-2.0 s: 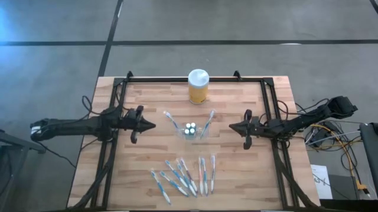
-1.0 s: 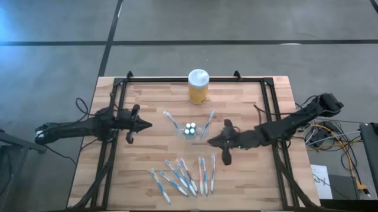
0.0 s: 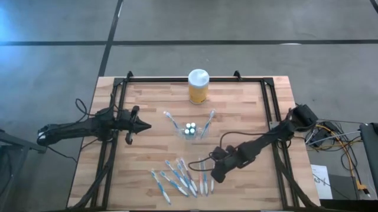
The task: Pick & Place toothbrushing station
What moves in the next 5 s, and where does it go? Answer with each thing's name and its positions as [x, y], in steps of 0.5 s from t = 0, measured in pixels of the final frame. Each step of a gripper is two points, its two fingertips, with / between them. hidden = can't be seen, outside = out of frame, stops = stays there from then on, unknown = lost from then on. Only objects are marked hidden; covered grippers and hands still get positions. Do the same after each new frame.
purple and white toothbrush: [213, 174] [213, 174] [213, 174] [214, 173] [219, 169] [215, 157] [209, 143] [204, 129] [201, 126] [201, 127] [202, 129]
robot's right gripper: [214, 168]/[217, 165] [208, 173]/[214, 167] [210, 172]/[216, 165] [212, 172]/[217, 166] [217, 168]/[217, 167] [213, 161]/[213, 161] [198, 140]/[198, 139] [208, 119]/[208, 119] [201, 121]/[202, 121] [204, 123]/[204, 123] [203, 126]/[203, 126]

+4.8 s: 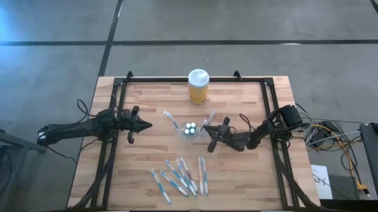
blue and white toothbrush: [205, 177] [205, 177] [205, 177] [205, 177] [205, 177] [205, 177] [205, 177] [205, 177] [207, 175] [211, 168] [203, 155]
robot's right gripper: [203, 126]/[203, 126] [203, 126]/[204, 125] [208, 123]/[211, 118] [215, 124]/[215, 122] [214, 128]/[214, 128] [216, 148]/[216, 148] [207, 163]/[208, 163] [202, 168]/[207, 162] [206, 166]/[211, 160] [209, 163]/[209, 163] [198, 148]/[198, 148]

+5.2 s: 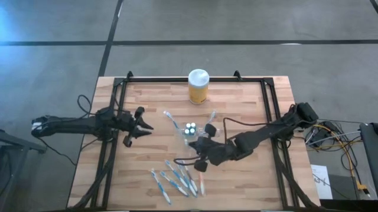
blue and white toothbrush: [197, 148] [188, 140] [187, 140] [187, 140] [185, 140] [172, 130] [173, 126] [179, 125] [182, 126] [179, 126] [177, 124]
robot's left gripper: [155, 129]/[153, 133] [166, 129]/[162, 140] [182, 128]/[178, 141] [187, 131]/[184, 140] [184, 135]/[183, 136] [171, 124]/[171, 125] [173, 119]/[173, 120] [183, 118]/[183, 119] [185, 120]/[185, 120] [181, 116]/[183, 121] [167, 103]/[170, 111]
robot's right gripper: [189, 144]/[189, 144] [181, 134]/[181, 133] [180, 133]/[180, 133] [181, 134]/[181, 134] [182, 134]/[182, 134] [187, 140]/[189, 135] [197, 146]/[197, 146] [202, 147]/[202, 147] stops

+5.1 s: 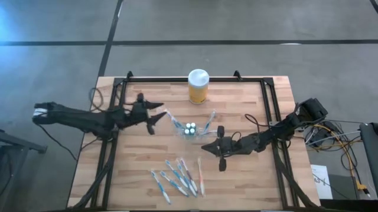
orange and white toothbrush: [201, 177] [201, 177] [201, 177] [201, 177] [201, 177] [201, 177] [201, 177] [201, 177] [200, 176] [203, 169] [194, 157]
robot's left gripper: [163, 102]/[166, 110] [147, 113]/[147, 118] [147, 124]/[147, 124] [147, 124]/[147, 124] [147, 124]/[147, 125] [147, 126]/[147, 127] stops
robot's right gripper: [201, 147]/[201, 147] [202, 148]/[202, 148] [205, 154]/[205, 154] [212, 130]/[212, 130] [210, 119]/[210, 119] [204, 151]/[204, 151] [201, 161]/[202, 160] [200, 168]/[204, 162] [195, 167]/[199, 160] [196, 160]/[198, 157] [190, 155]/[190, 155]

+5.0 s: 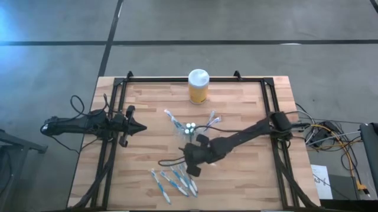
orange and white toothbrush: [194, 157] [196, 146] [199, 135] [201, 124] [200, 125] [201, 125] stops
robot's right gripper: [190, 155]/[190, 155] [185, 145]/[185, 145] [202, 120]/[202, 120] [200, 116]/[201, 116] [200, 117]/[200, 117] [201, 116]/[202, 116] [200, 118]/[205, 114] [211, 114]/[216, 110] [197, 120]/[197, 120] [205, 111]/[205, 110] [192, 124]/[192, 124]

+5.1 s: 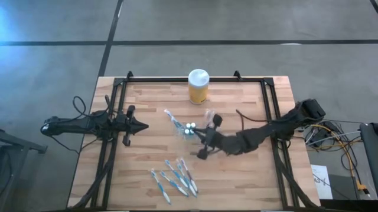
purple and white toothbrush: [189, 175] [189, 175] [189, 175] [189, 175] hidden hidden hidden [186, 160] [184, 155] [182, 150] [181, 147]
robot's left gripper: [149, 127]/[149, 127] [149, 127]/[149, 127] [149, 131]/[149, 132] [149, 132]/[149, 132] [149, 132]/[149, 132] [149, 132]/[149, 132] [149, 132]/[149, 132] [148, 138]/[147, 139] [155, 138]/[151, 146] [168, 139]/[165, 149] [177, 140]/[175, 150]
robot's right gripper: [192, 129]/[192, 129] [187, 161]/[187, 160] [184, 172]/[186, 165] [184, 170]/[187, 163] [185, 171]/[188, 165] [186, 167]/[187, 164] [185, 161]/[185, 161] [173, 154]/[173, 154] [172, 146]/[172, 146] [171, 144]/[171, 144] [172, 142]/[172, 142]

